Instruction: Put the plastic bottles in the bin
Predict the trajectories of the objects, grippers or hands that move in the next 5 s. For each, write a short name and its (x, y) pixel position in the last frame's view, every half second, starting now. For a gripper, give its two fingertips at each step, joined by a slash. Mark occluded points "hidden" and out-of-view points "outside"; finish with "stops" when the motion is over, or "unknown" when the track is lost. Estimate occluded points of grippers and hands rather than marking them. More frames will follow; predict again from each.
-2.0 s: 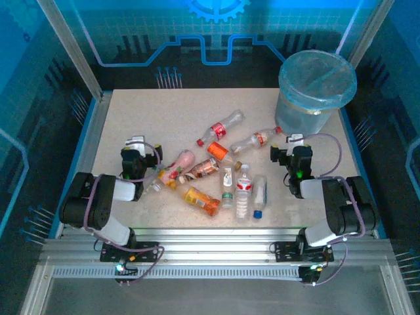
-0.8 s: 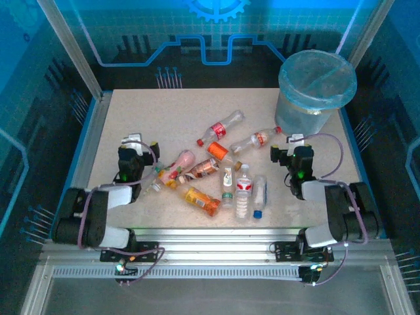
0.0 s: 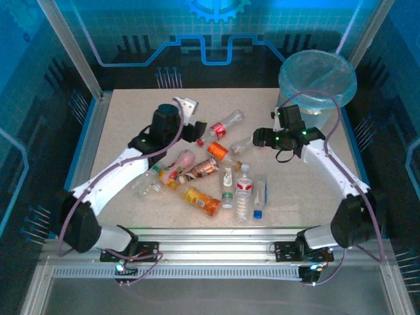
clear bottle with red cap and orange-white label: (256, 140) (256, 140) (256, 140) (256, 140) (256, 140) (255, 140) (254, 139) (253, 138) (251, 137) (247, 136) (245, 135)
robot's left gripper: (185, 114)/(202, 122) (217, 122)/(230, 131) (225, 126)/(238, 136) (230, 129)/(242, 139) (232, 136)/(243, 146) (235, 138)/(245, 147) (235, 146)/(244, 154) (236, 145)/(243, 152) (235, 144)/(241, 151) (228, 142)/(235, 149) (226, 142)/(233, 149)
robot's right gripper: (257, 138)/(275, 141) (259, 130)/(273, 135) (264, 124)/(279, 130) (265, 121)/(281, 126) (264, 124)/(280, 129) (261, 125)/(281, 132) (260, 124)/(273, 129) (259, 123)/(271, 128) (258, 120)/(274, 127) (258, 118)/(269, 123) (256, 119)/(263, 122)

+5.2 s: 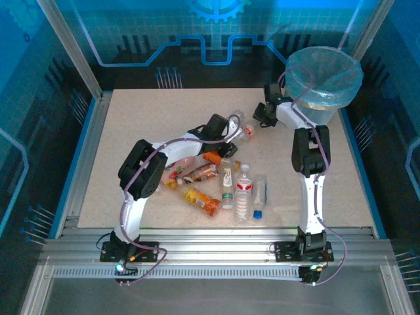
clear bottle with red cap and orange-white label: (244, 135) (241, 132) (239, 125) (246, 93) (270, 66) (288, 50) hidden hidden hidden (305, 53) (304, 60)
robot's left gripper: (226, 142)/(232, 149) (221, 141)/(228, 149) (220, 133)/(230, 142) (217, 99)/(232, 110) (233, 87)/(248, 95) (235, 94)/(249, 101) (235, 97)/(249, 104) stops
robot's right gripper: (257, 117)/(262, 121) (253, 111)/(259, 114) (251, 105)/(256, 107) (256, 64)/(262, 65) (284, 14)/(292, 13) (275, 15)/(281, 13) (292, 21)/(300, 19) (326, 18)/(335, 17) (306, 22)/(313, 21) (302, 16)/(309, 15) (311, 43)/(321, 43)

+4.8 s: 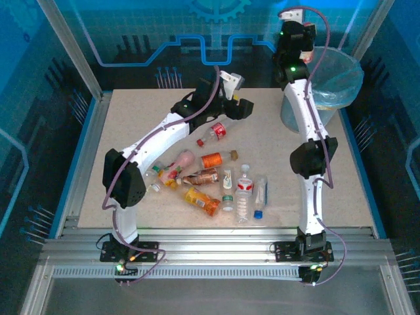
clear bottle with red cap and orange-white label: (304, 60) hidden hidden (301, 94) stops
robot's left gripper: (237, 99)/(251, 105) (233, 98)/(248, 105) (219, 101)/(234, 108) (190, 136)/(206, 141) (167, 165)/(183, 165) (160, 160)/(176, 157) (159, 155)/(174, 151) (160, 155)/(175, 151) (160, 155)/(175, 151) (161, 154)/(175, 150) (162, 135)/(176, 132)
robot's right gripper: (304, 28)/(310, 27) (307, 47)/(322, 47) (282, 40)/(301, 39) (222, 104)/(236, 97) (211, 142)/(222, 134) (198, 140)/(200, 126) (199, 144)/(197, 132) (204, 148)/(200, 136) (203, 148)/(199, 137) (200, 145)/(198, 140) (196, 113)/(196, 106)

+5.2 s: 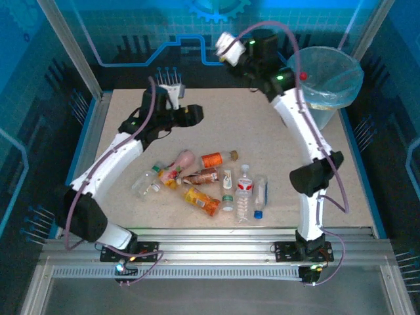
clear cola bottle with red label: hidden hidden hidden (310, 64) (314, 79) (315, 91) stops
robot's left gripper: (187, 112)/(201, 111) (230, 77)/(243, 78) (238, 82)/(251, 84) (239, 84)/(252, 86) (237, 94)/(249, 95) (237, 91)/(249, 93) (237, 91)/(249, 93) (217, 92)/(232, 95) (161, 142)/(178, 142) (144, 171)/(160, 165) (127, 172)/(145, 164)
robot's right gripper: (223, 57)/(228, 49) (277, 21)/(285, 17) (290, 9)/(298, 7) (296, 14)/(305, 12) (304, 32)/(312, 32) (303, 44)/(313, 44) (303, 42)/(317, 43) (290, 30)/(307, 29) (197, 119)/(205, 105) (180, 166)/(187, 157) (168, 189)/(174, 180)

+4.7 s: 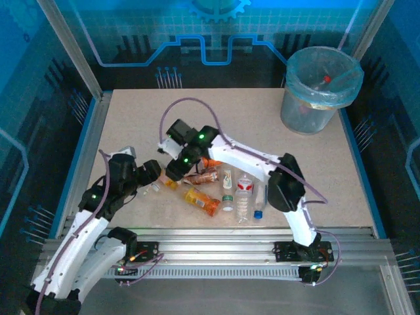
yellow-orange juice bottle: (197, 198) (197, 198) (198, 198) (198, 198) (201, 189) (221, 141) (251, 88) (287, 54) (315, 48) (316, 45) (318, 60)
robot's left gripper: (139, 172)/(156, 165) (124, 174)/(141, 166) (123, 175)/(141, 167) (123, 173)/(142, 165) (126, 166)/(144, 159) (141, 118)/(156, 115) (202, 83)/(218, 83) (256, 55)/(267, 57) (264, 66)/(275, 69) stops
robot's right gripper: (171, 176)/(178, 168) (168, 192)/(175, 183) (171, 192)/(176, 184) (170, 193)/(175, 185) (170, 194)/(173, 188) (171, 156)/(174, 150) (245, 31)/(253, 28) (282, 15)/(290, 13) (306, 10)/(314, 8) (300, 13)/(307, 12) (309, 34)/(316, 33)

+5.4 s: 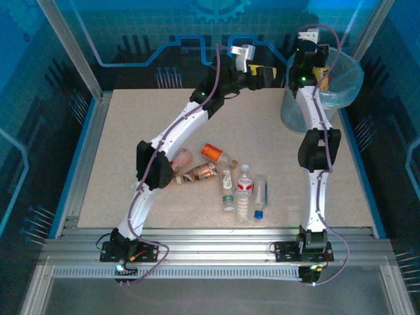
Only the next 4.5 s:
robot's left gripper: (262, 68)/(274, 70) (263, 71)/(274, 73) (256, 81)/(268, 81) (246, 77)/(260, 77) (196, 100)/(211, 102) (147, 148)/(164, 148) (140, 178)/(156, 174) (117, 176)/(133, 168) (112, 176)/(128, 167) (113, 176)/(129, 167)
robot's right gripper: (319, 47)/(325, 47) (325, 47)/(343, 51) (301, 53)/(319, 57) (300, 42)/(320, 46) (224, 66)/(243, 58) (172, 144)/(178, 129) (165, 179)/(164, 167) (162, 196)/(158, 184) (156, 198)/(150, 187) (153, 189)/(147, 179)

